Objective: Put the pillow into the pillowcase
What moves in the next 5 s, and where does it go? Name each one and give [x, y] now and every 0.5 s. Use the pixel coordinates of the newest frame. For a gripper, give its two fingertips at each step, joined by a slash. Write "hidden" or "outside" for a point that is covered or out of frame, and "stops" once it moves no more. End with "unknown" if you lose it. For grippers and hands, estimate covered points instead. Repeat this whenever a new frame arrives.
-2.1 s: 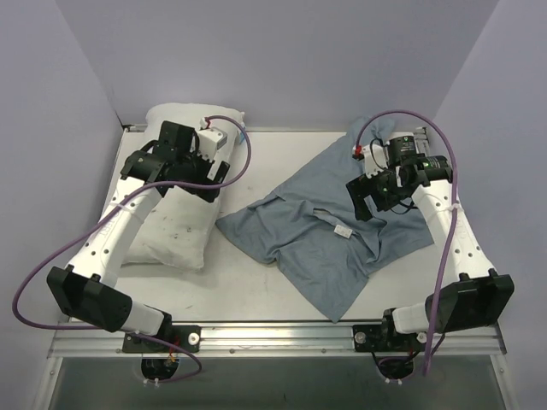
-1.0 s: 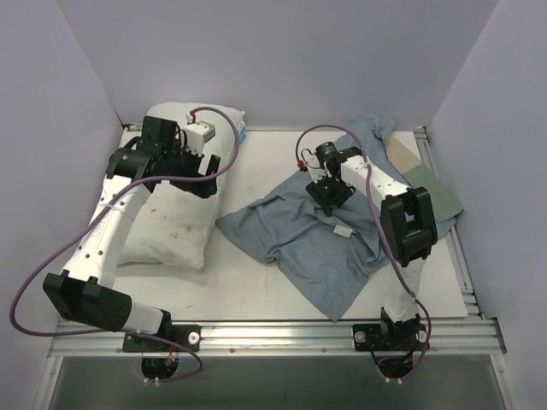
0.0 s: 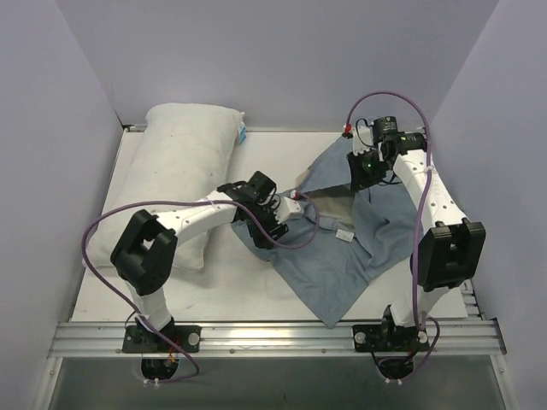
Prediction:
white pillow: [168, 187] [168, 187] [168, 187] [168, 187] [168, 187] [169, 187] [181, 193] [212, 208] [233, 228] [236, 253] [246, 245]
left gripper: [263, 247]/[284, 231] [244, 232]/[251, 229] [240, 226]/[248, 223] [239, 225]/[247, 222] [218, 187]/[226, 174] [188, 145]/[196, 123] [190, 164]/[197, 163] [211, 192]/[218, 191] [228, 218]/[235, 216] [238, 240]/[243, 236] [253, 225]/[259, 223]
right gripper: [353, 190]/[358, 189] [345, 194]/[350, 193] [332, 199]/[343, 196] [331, 206]/[347, 202] [338, 205]/[343, 203] [336, 203]/[341, 201] [338, 203]/[343, 200] [341, 198]/[345, 196] stops

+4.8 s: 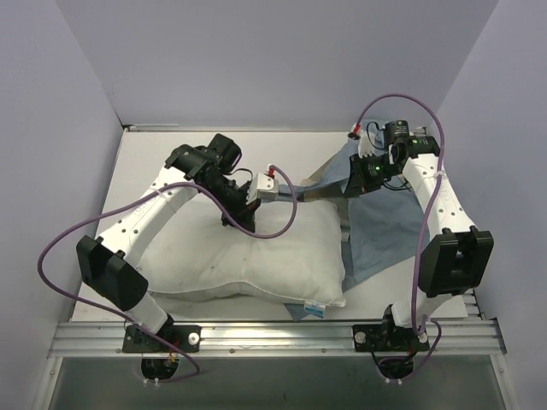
white pillow: [244, 250] [250, 235] [242, 235] [240, 232] [238, 224] [238, 220] [236, 219] [232, 219] [223, 217] [212, 213] [216, 216]
blue pillowcase: [347, 215] [346, 214] [347, 209] [346, 206] [347, 205] [346, 204] [346, 203] [345, 200] [340, 195] [334, 191] [333, 194]
left gripper: [248, 232]/[254, 230] [263, 211]/[270, 209] [253, 230]/[274, 217] [295, 273]/[315, 256] [305, 245]/[317, 237] [301, 220]/[307, 218] [299, 213]/[304, 210] [295, 214]/[300, 212] [294, 211]/[299, 209] [282, 193]/[287, 191] [280, 194]/[286, 191]
right gripper: [344, 196]/[349, 195] [335, 201]/[340, 199] [349, 206]/[367, 203] [364, 221]/[382, 225] [368, 231]/[380, 237] [350, 227]/[358, 236] [343, 212]/[350, 232] [343, 219]/[347, 225] [327, 224]/[332, 229] [321, 207]/[326, 213] [324, 219]/[329, 225]

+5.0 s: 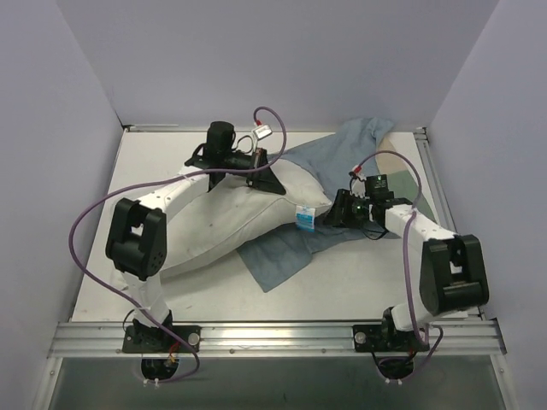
white pillow: [216, 216] [214, 220] [215, 219] [216, 219] [215, 219] [213, 221] [221, 223] [224, 222] [220, 223] [224, 223] [231, 223]
blue pillowcase: [332, 195] [332, 200] [332, 200] [332, 200] [332, 192] [332, 192] [338, 195] [340, 198] [340, 201] [343, 203] [346, 206]
left gripper: [280, 194]/[285, 191] [274, 203]/[279, 200] [274, 201]/[279, 198] [274, 198]/[279, 196] [278, 205]/[284, 202] [279, 207]/[285, 205] [298, 217]/[304, 213] [293, 216]/[300, 213] [291, 244]/[307, 235] [304, 240]/[316, 232] [319, 235]/[326, 229]
right gripper: [324, 220]/[329, 225] [334, 201]/[342, 210] [322, 196]/[329, 218] [323, 205]/[328, 217] [325, 207]/[328, 212] [326, 230]/[329, 233] [318, 214]/[322, 218] [315, 227]/[319, 231] [322, 235]/[325, 239] [327, 235]/[330, 239] [332, 234]/[335, 238]

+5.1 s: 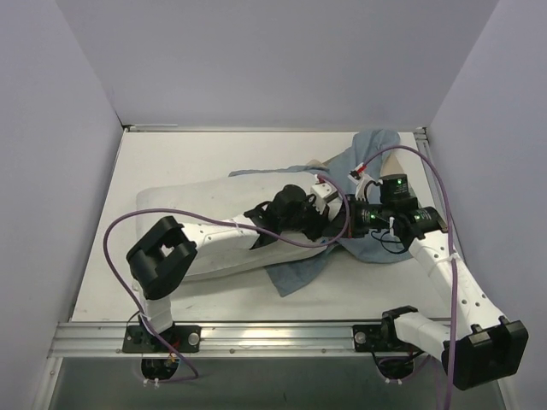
white pillow: [233, 224] [220, 216] [221, 219] [220, 215] [219, 216] [217, 218] [216, 219] [216, 219] [214, 219] [211, 218] [209, 217]
blue pillowcase: [348, 208] [342, 206] [342, 208] [340, 208] [341, 208] [341, 208] [342, 208] [342, 207] [337, 207] [329, 207] [326, 203]
left gripper: [320, 237]/[327, 231] [298, 228]/[315, 222] [287, 231]/[303, 224] [301, 208]/[308, 203] [287, 211]/[296, 206] [273, 215]/[285, 209] [261, 218]/[275, 211] [260, 217]/[275, 210] [256, 215]/[271, 207] [253, 218]/[270, 209] [256, 256]/[280, 247]
right gripper: [332, 233]/[336, 237] [324, 247]/[327, 250] [318, 247]/[321, 251] [309, 240]/[314, 244] [310, 228]/[318, 229] [311, 215]/[322, 215] [309, 205]/[324, 203] [308, 201]/[315, 200] [295, 194]/[301, 194] [281, 194]/[287, 194] [288, 186]/[308, 185]

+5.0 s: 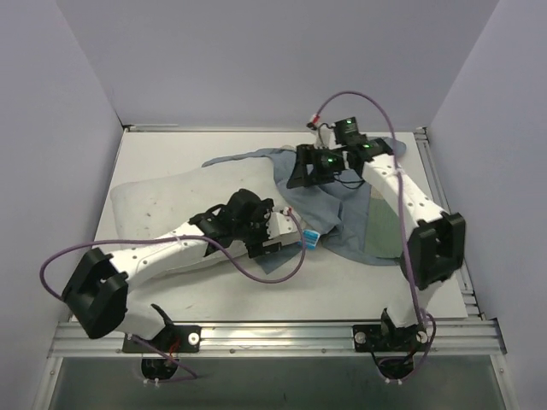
white pillow: [209, 217] [214, 214] [214, 208] [214, 209] [209, 209] [224, 200] [232, 195] [229, 193] stops
blue pillowcase: [327, 203] [324, 191] [321, 178] [321, 177] [318, 174] [334, 194] [343, 207] [343, 206] [338, 201] stops
left gripper: [256, 256]/[280, 247] [272, 222]/[279, 218] [268, 205]/[274, 203] [268, 206]/[274, 203] [266, 201]/[272, 199] [277, 207]/[283, 205] [279, 217]/[285, 215] [272, 218]/[278, 215] [267, 221]/[275, 216] [254, 246]/[270, 231] [279, 254]/[288, 249]
right gripper: [288, 186]/[308, 185] [347, 237]/[365, 240] [319, 244]/[337, 251] [305, 229]/[317, 236] [298, 223]/[305, 228] [297, 240]/[305, 244] [330, 235]/[346, 241] [381, 258]/[398, 257] [393, 218]/[408, 210] [382, 203]/[405, 195] [381, 239]/[400, 232]

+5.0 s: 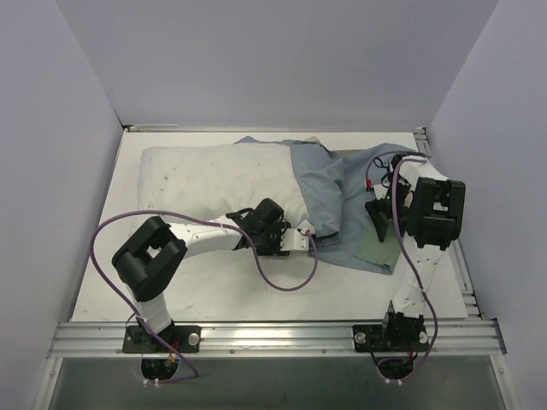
white pillow: [226, 194] [215, 200] [214, 210] [214, 210] [228, 206] [231, 206] [232, 205] stops
blue pillowcase: [338, 201] [332, 201] [329, 206] [329, 206] [331, 188] [333, 186] [334, 186] [335, 187] stops
left gripper: [280, 255]/[289, 250] [248, 261]/[257, 258] [235, 271]/[251, 266] [259, 281]/[276, 233] [300, 242]/[307, 232] [300, 235]/[306, 230] [298, 230]/[305, 224] [301, 216]/[307, 211] [305, 204]/[312, 198] [297, 240]/[314, 219] [313, 235]/[320, 230]
right gripper: [381, 241]/[400, 235] [381, 197]/[390, 205] [384, 201]/[405, 188] [347, 231]/[363, 233] [367, 209]/[384, 216] [342, 222]/[354, 226] [340, 226]/[348, 229] [335, 217]/[341, 219] [318, 201]/[322, 205] [325, 200]/[329, 203] [321, 209]/[326, 213]

